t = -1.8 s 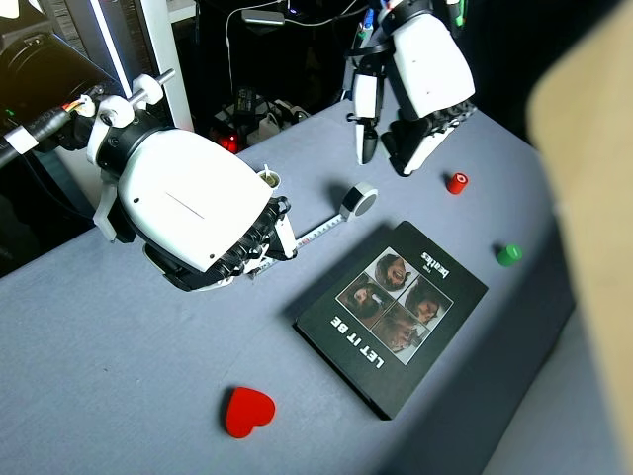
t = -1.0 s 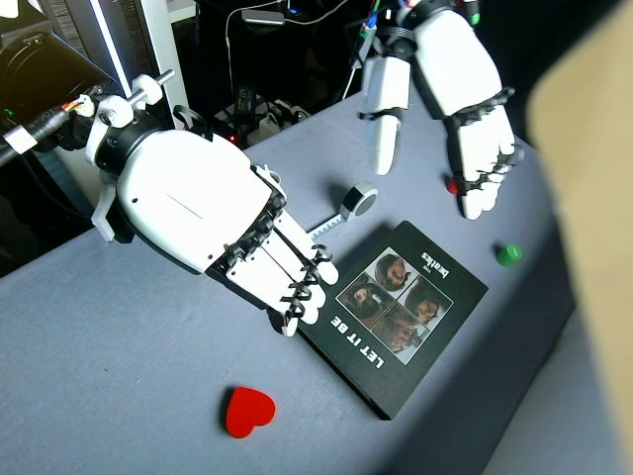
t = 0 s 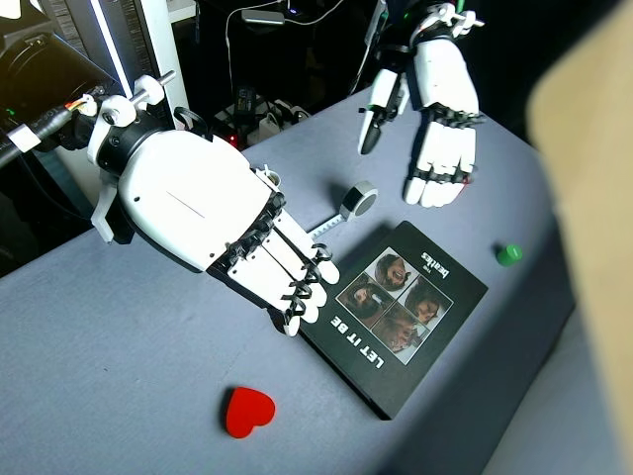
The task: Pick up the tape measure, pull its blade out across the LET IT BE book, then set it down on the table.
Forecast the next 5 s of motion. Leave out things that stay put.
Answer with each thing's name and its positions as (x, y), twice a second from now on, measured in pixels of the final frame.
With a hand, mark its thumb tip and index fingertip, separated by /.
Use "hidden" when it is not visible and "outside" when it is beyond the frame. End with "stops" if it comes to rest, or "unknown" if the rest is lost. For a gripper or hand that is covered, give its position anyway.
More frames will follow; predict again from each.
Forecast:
grey tape measure: (358, 202) (358, 202) (358, 202) (358, 202) (358, 202) (358, 201) (358, 196) (357, 192) (409, 189) (452, 187) (459, 189)
left robot hand: (277, 209)/(334, 279) (276, 212)/(332, 280) (274, 215)/(330, 281) (273, 218)/(328, 282) (273, 218)/(329, 281) (274, 217)/(330, 280) (281, 216)/(334, 273) (288, 214)/(338, 266) (361, 209)/(404, 275) (418, 210)/(453, 284) (407, 232)/(441, 293)
right robot hand: (363, 151)/(409, 201) (355, 159)/(395, 207) (347, 166)/(380, 212) (340, 173)/(368, 218) (341, 179)/(367, 222) (343, 184)/(366, 224) (345, 187)/(362, 217) (347, 190)/(358, 210) (394, 184)/(411, 213) (434, 180)/(455, 215) (441, 181)/(464, 214)

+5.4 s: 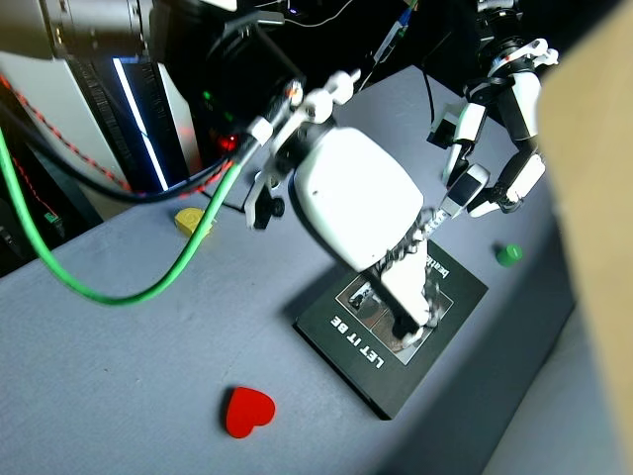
left robot hand: (398, 249)/(431, 300) (400, 255)/(437, 305) (401, 260)/(440, 308) (397, 263)/(430, 303) (393, 265)/(423, 299) (389, 267)/(417, 296) (389, 267)/(417, 294) (388, 267)/(411, 289) (385, 267)/(394, 276) (382, 271)/(392, 280) (374, 289)/(386, 299)

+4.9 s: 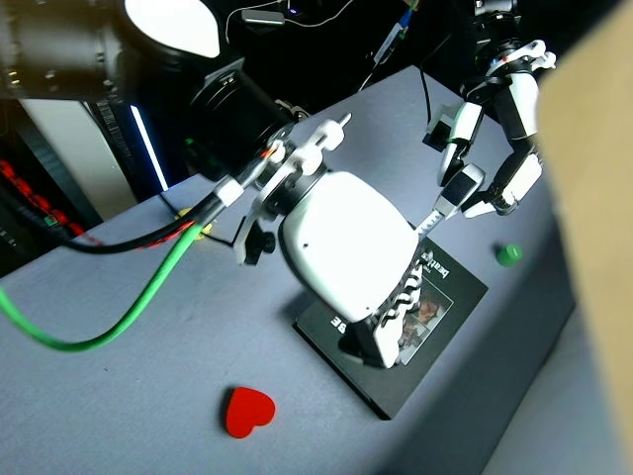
grey tape measure: (460, 190) (460, 191) (460, 190) (459, 191) (459, 191) (459, 191) (459, 191) (458, 192) (462, 195) (472, 202) (477, 210)
left robot hand: (377, 284)/(388, 294) (365, 310)/(377, 319) (350, 345)/(364, 354) (331, 392)/(346, 403) (320, 419)/(336, 430) (316, 433)/(331, 444) (312, 418)/(328, 429) (314, 387)/(349, 429) (333, 339)/(399, 431) (350, 265)/(422, 364) (359, 220)/(434, 320)
right robot hand: (441, 183)/(466, 214) (441, 184)/(467, 215) (441, 183)/(468, 215) (440, 182)/(468, 215) (439, 182)/(468, 216) (438, 183)/(468, 217) (439, 183)/(467, 217) (440, 184)/(466, 217) (445, 187)/(470, 219) (456, 194)/(479, 224) (462, 202)/(482, 230)

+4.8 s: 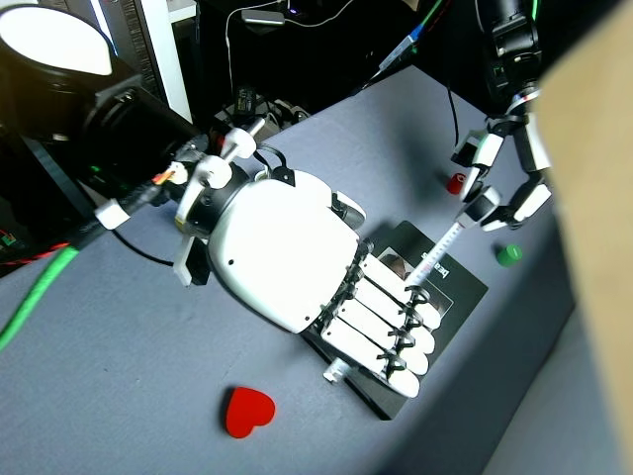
grey tape measure: (478, 207) (475, 216) (473, 220) (488, 219) (485, 219) (483, 219) (458, 200) (434, 181) (422, 182) (411, 191) (405, 199)
left robot hand: (360, 221)/(436, 324) (357, 220)/(430, 316) (354, 224)/(427, 320) (355, 223)/(429, 318) (355, 224)/(428, 318) (355, 225)/(427, 319) (354, 225)/(427, 319) (353, 225)/(427, 317) (350, 229)/(425, 317) (348, 235)/(420, 318) (348, 236)/(419, 319)
right robot hand: (463, 199)/(485, 227) (460, 208)/(479, 236) (458, 213)/(475, 239) (473, 211)/(492, 238) (470, 211)/(489, 238) (468, 211)/(486, 237) (445, 193)/(460, 221) (423, 174)/(435, 202) (410, 174)/(424, 202) (400, 182)/(413, 210) (401, 185)/(421, 219)

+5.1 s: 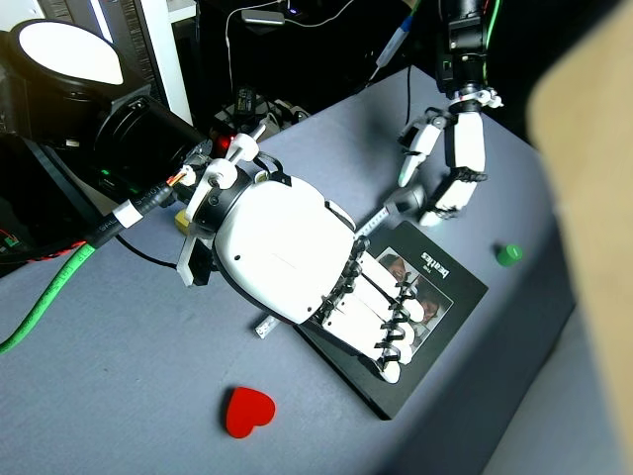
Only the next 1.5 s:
left robot hand: (348, 236)/(418, 319) (348, 233)/(419, 313) (335, 243)/(378, 295) (321, 254)/(337, 278)
right robot hand: (402, 185)/(423, 222) (436, 170)/(482, 217) (449, 186)/(494, 214) (461, 201)/(505, 212)

